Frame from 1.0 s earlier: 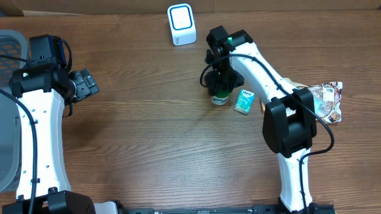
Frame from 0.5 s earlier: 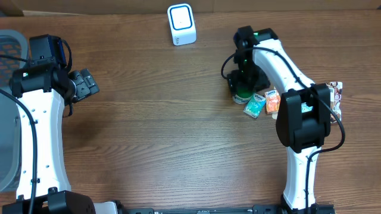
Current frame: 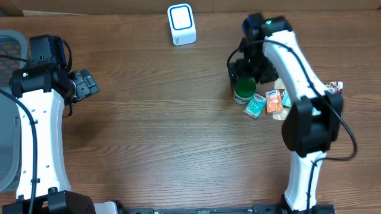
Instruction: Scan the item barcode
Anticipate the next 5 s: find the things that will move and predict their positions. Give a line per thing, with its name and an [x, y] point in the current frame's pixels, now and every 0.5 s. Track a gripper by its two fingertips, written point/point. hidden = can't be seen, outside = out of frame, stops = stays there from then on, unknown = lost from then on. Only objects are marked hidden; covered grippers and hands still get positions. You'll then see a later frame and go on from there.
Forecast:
robot's left gripper: [57, 105]/[88, 88] [57, 105]/[88, 88] [57, 105]/[88, 88] [57, 105]/[88, 88] [57, 105]/[88, 89] [57, 105]/[88, 89] [57, 105]/[88, 89] [57, 105]/[88, 89] [54, 104]/[85, 87] [28, 105]/[69, 84] [75, 110]/[111, 105]
robot's right gripper: [232, 83]/[260, 80] [254, 78]/[290, 72] [288, 119]/[330, 103] [309, 85]/[359, 76] [284, 101]/[323, 95] [267, 120]/[298, 115] stops

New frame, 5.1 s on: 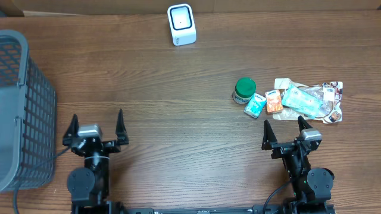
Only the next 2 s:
robot's left gripper: [79, 116]/[115, 112] [89, 127]/[122, 125] stops

